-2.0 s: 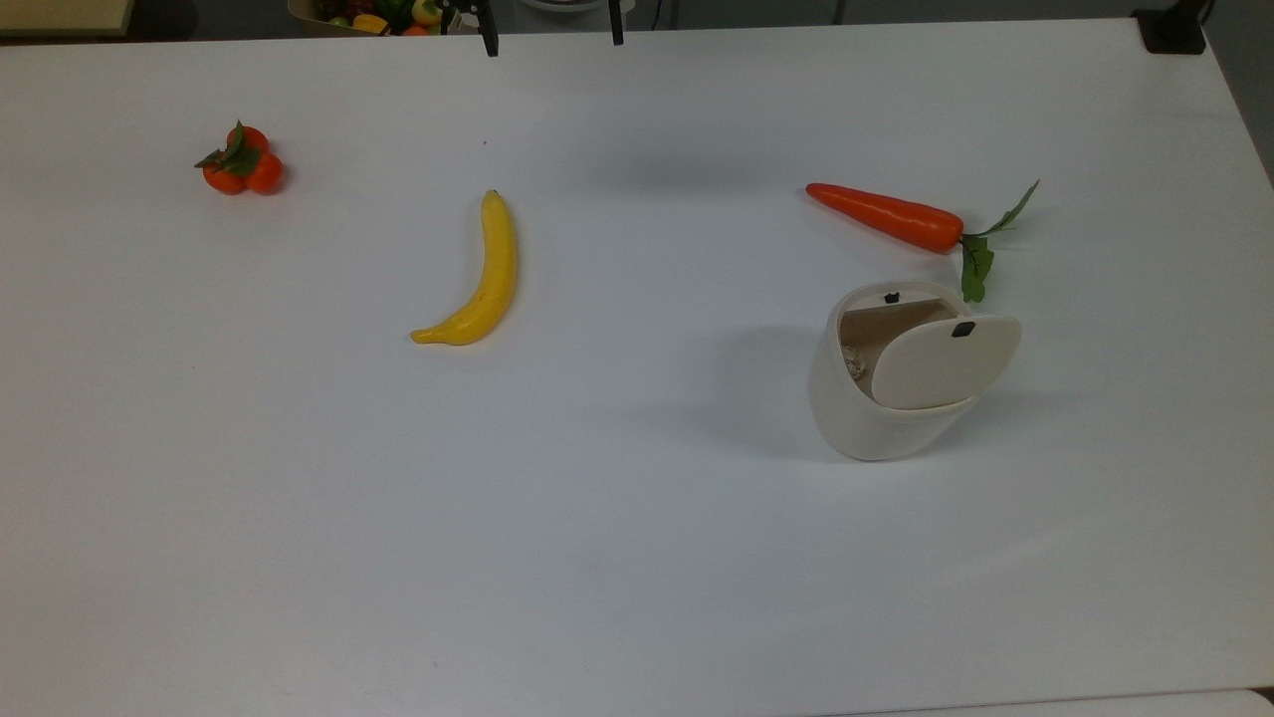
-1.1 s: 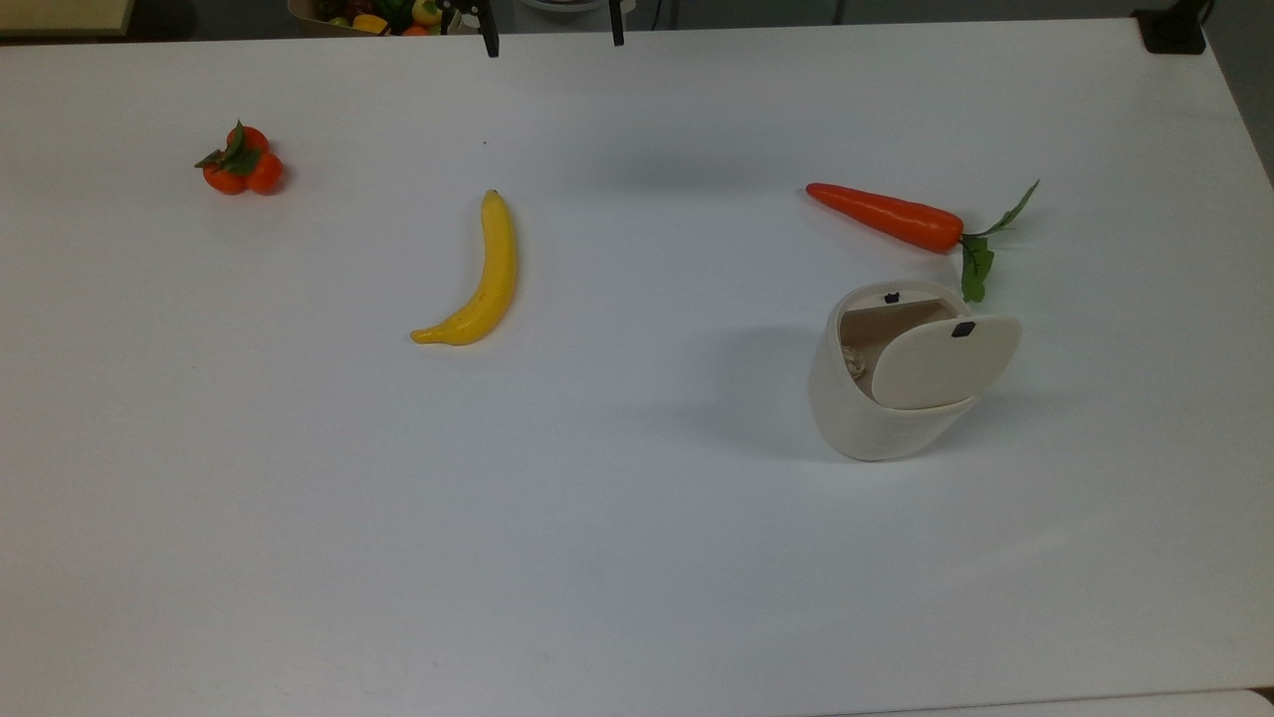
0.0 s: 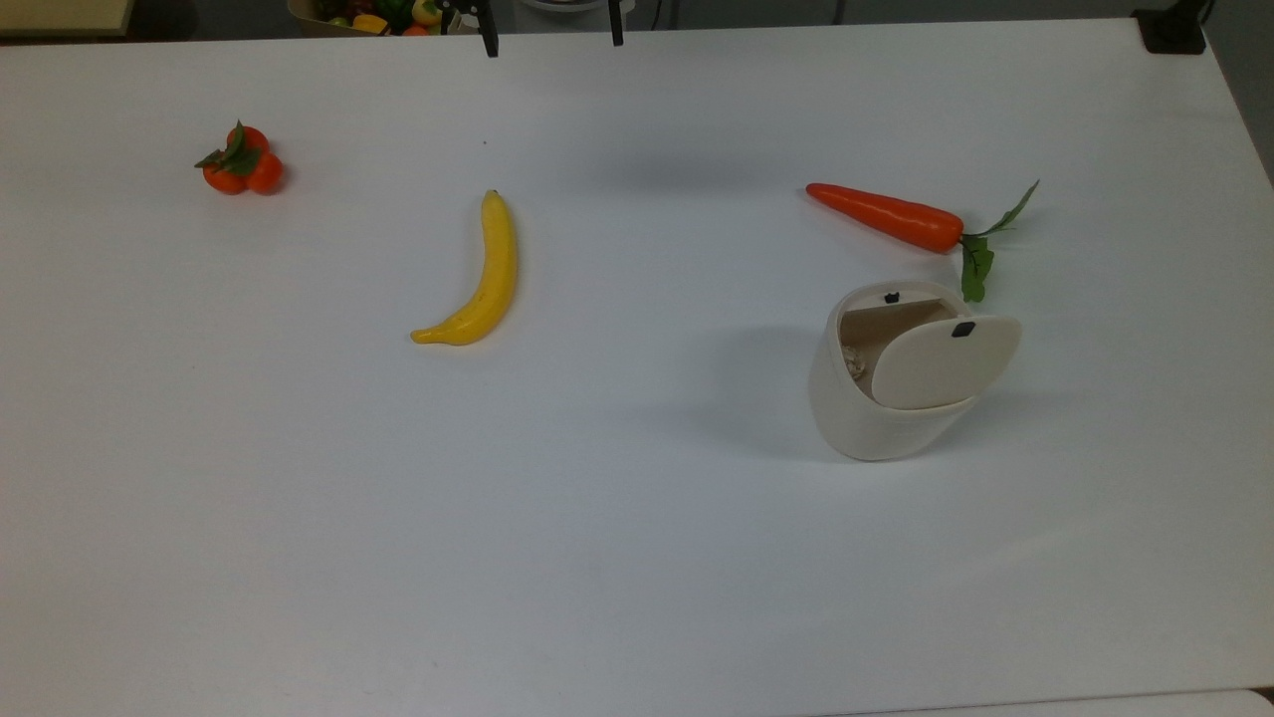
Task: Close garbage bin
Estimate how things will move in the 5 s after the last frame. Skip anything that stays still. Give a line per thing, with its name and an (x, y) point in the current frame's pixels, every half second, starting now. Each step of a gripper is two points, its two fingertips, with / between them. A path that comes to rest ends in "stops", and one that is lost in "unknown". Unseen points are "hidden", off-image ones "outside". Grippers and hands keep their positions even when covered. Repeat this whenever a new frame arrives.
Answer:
black robot gripper: (494, 54)/(619, 44) (494, 54)/(619, 44) (494, 54)/(619, 44) (494, 54)/(619, 44) (494, 54)/(619, 44) (494, 54)/(619, 44) (494, 54)/(619, 44) (531, 66)/(588, 61) (568, 72)/(580, 72) (660, 120)/(671, 118) (771, 192)/(782, 190)

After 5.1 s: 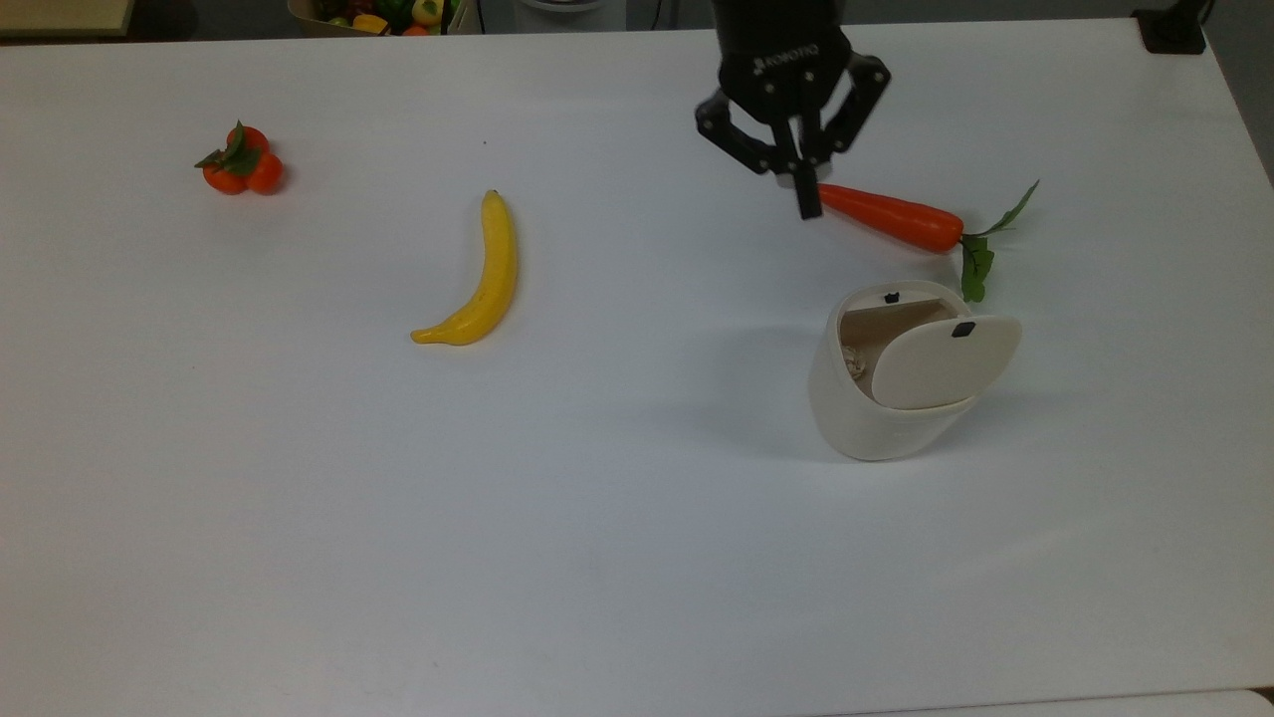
white garbage bin lid: (946, 363) (946, 363) (946, 363) (944, 359) (939, 352) (925, 343) (911, 341) stops
black robot gripper: (806, 217)/(818, 215) (884, 297)/(894, 295) (921, 342)/(932, 340) (941, 346)/(953, 345) (952, 333)/(963, 331) (925, 324)/(935, 322) (903, 313)/(913, 311) (895, 310)/(905, 308) (888, 279)/(899, 277) (864, 225)/(889, 220) (766, 125)/(860, 104)

